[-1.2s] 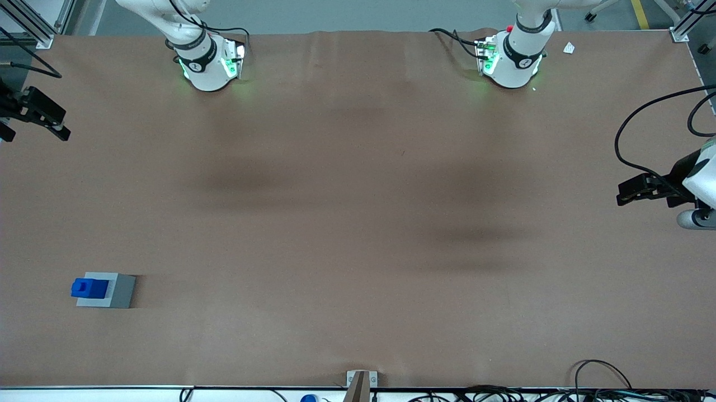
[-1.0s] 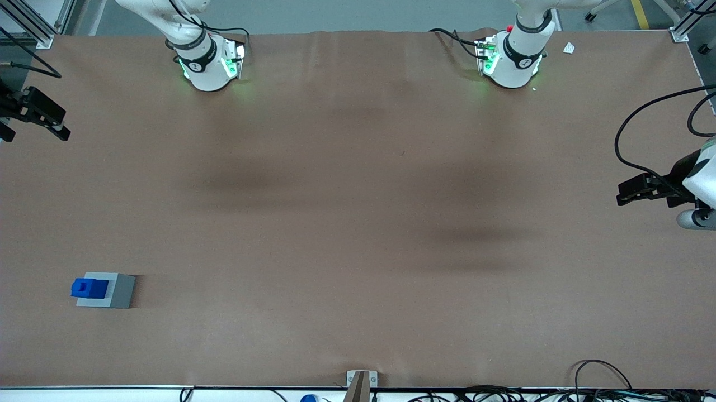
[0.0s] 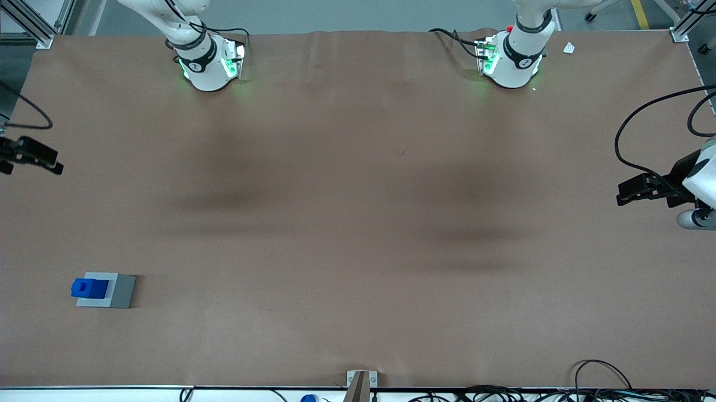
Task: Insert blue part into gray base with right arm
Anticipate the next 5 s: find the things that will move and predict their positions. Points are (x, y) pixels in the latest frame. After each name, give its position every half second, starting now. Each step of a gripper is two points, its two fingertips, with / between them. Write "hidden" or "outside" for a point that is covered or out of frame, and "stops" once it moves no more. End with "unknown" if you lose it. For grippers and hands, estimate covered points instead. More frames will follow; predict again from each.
blue part: (89, 288) (89, 288) (89, 288) (89, 288) (89, 288) (89, 288) (89, 288) (89, 288) (100, 281) (114, 270) (132, 269)
gripper: (15, 171)/(61, 171) (20, 226)/(63, 225) (58, 256)/(91, 257) (52, 277)/(86, 278) (66, 286)/(99, 286) (65, 290)/(98, 291) (68, 292)/(97, 293) (77, 288)/(98, 288) (76, 289)/(94, 289) (67, 277)/(86, 277) (122, 261)/(140, 264)

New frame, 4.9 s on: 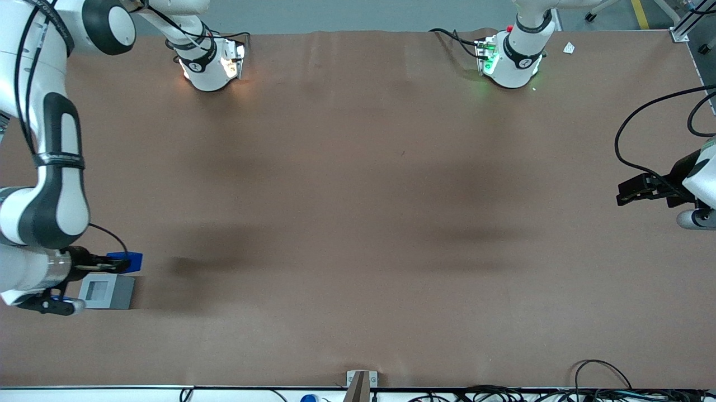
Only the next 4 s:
blue part: (124, 262) (154, 285) (182, 283) stops
gripper: (111, 261)/(128, 263) (142, 283)/(160, 286) (173, 280)/(189, 283) (173, 281)/(189, 282) (170, 281)/(191, 283) (152, 285)/(183, 287) (90, 259)/(128, 262) (39, 218)/(83, 219) (22, 176)/(70, 178)

